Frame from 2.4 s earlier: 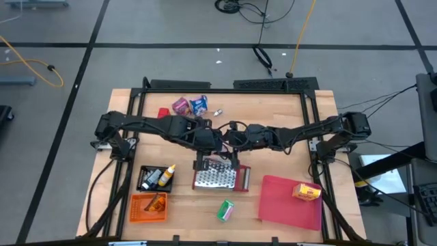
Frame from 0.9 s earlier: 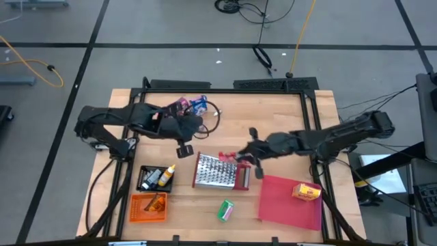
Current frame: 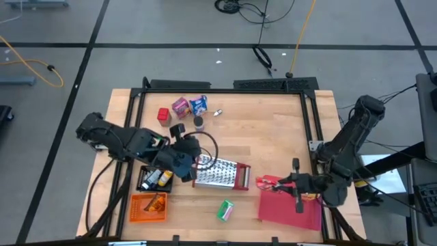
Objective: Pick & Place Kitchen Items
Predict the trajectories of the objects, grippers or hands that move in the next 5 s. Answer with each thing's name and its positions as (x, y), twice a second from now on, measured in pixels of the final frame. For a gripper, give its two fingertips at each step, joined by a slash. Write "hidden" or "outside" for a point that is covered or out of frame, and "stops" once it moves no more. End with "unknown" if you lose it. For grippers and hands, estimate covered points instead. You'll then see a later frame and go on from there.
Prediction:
red snack packet: (267, 183) (271, 182) (273, 182) stops
green snack packet: (225, 210) (225, 210) (225, 210) (225, 210) (225, 210) (225, 210) (225, 210) (226, 210) (226, 209) (227, 208) (237, 207)
robot's left gripper: (200, 147)/(202, 152) (203, 156)/(205, 160) (209, 160)/(210, 164) (211, 161)/(212, 165) (210, 161)/(211, 166) (216, 199)/(216, 204) (215, 219)/(215, 224) (215, 218)/(216, 223) (217, 214)/(218, 219) (220, 210)/(220, 214) (220, 209)/(220, 214)
robot's right gripper: (272, 185)/(272, 184) (276, 182)/(276, 181) (274, 181)/(274, 180) (274, 187)/(274, 179) (274, 190)/(274, 179) (275, 195)/(273, 183) (264, 206)/(261, 195) (245, 214)/(242, 203) (235, 210)/(232, 199) (232, 209)/(230, 200) (232, 206)/(232, 205)

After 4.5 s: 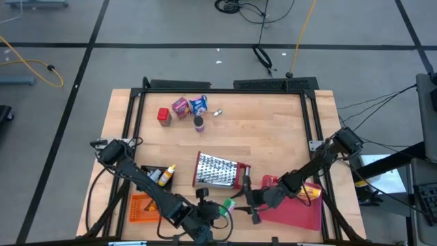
green snack packet: (227, 208) (237, 207) (247, 206) (261, 206) (271, 205) (273, 201) (274, 200) (278, 202) (285, 201) stops
robot's left gripper: (220, 210)/(220, 214) (220, 209)/(220, 214) (218, 209)/(218, 214) (218, 209)/(218, 213) (218, 209)/(218, 214) (218, 209)/(219, 214) (218, 210)/(219, 214) (219, 210)/(220, 215) (219, 210)/(220, 214) (222, 204)/(222, 208) (215, 174)/(217, 178)
robot's right gripper: (232, 209)/(230, 200) (232, 206)/(232, 205) (248, 205)/(248, 205) (273, 205)/(273, 205) (281, 202)/(281, 201) (280, 195)/(280, 195) (277, 198)/(277, 192) (277, 203)/(277, 193) (281, 198)/(280, 189) (267, 179)/(267, 171) (248, 147)/(249, 141)

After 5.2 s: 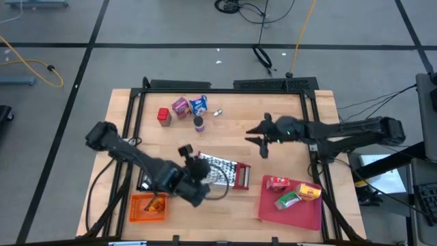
robot's left gripper: (208, 159)/(209, 163) (192, 126)/(194, 130) (197, 117)/(199, 121) (196, 114)/(201, 122) (197, 116)/(203, 125) (198, 116)/(204, 124) (198, 115)/(203, 123) (198, 111)/(203, 119) (194, 114)/(199, 122) stops

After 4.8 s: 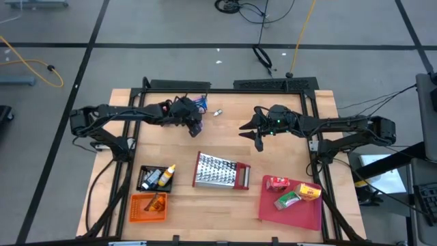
purple-label spice jar: (197, 123) (193, 125) (176, 158) (157, 193) (156, 200) (157, 203) stops
robot's left gripper: (196, 116)/(200, 122) (192, 118)/(196, 124) (174, 147)/(176, 153) (157, 180)/(159, 187) (155, 188)/(157, 194) (157, 192)/(160, 199) (160, 190)/(166, 203) (164, 176)/(171, 186) (151, 130)/(162, 134) (153, 116)/(164, 119) (157, 115)/(168, 118)

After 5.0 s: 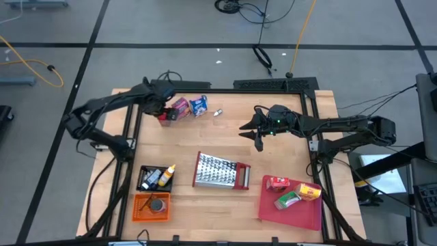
red-lidded spice container: (164, 117) (165, 118) (158, 132) (151, 146) (149, 168) (145, 192) (141, 202) stops
robot's left gripper: (157, 115)/(168, 118) (160, 116)/(168, 119) (148, 121)/(156, 125) (134, 140)/(143, 143) (143, 164)/(150, 168) (138, 185)/(145, 190) (132, 201)/(140, 205) (134, 199)/(146, 204) (134, 192)/(147, 197) (140, 167)/(151, 171) (150, 131)/(160, 136)

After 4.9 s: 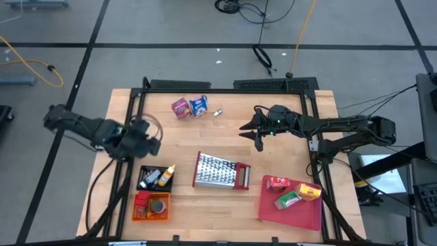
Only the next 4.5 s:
purple snack packet: (181, 108) (181, 108) (181, 108) (182, 108) (180, 109) (192, 128) (218, 142) (227, 145) (231, 146) (232, 145)
robot's left gripper: (149, 136)/(159, 141) (161, 114)/(171, 120) (170, 105)/(178, 112) (175, 106)/(180, 112) (175, 109)/(177, 111) (185, 126)/(186, 129) (213, 142)/(214, 145) (225, 145)/(225, 148) (226, 144)/(227, 148) (221, 142)/(222, 148)
robot's right gripper: (239, 134)/(239, 128) (239, 134)/(239, 128) (239, 134)/(239, 128) (239, 134)/(239, 128) (239, 134)/(239, 128) (237, 135)/(237, 130) (235, 144)/(234, 138) (235, 151)/(233, 140) (234, 148)/(233, 142) (234, 148)/(234, 143)

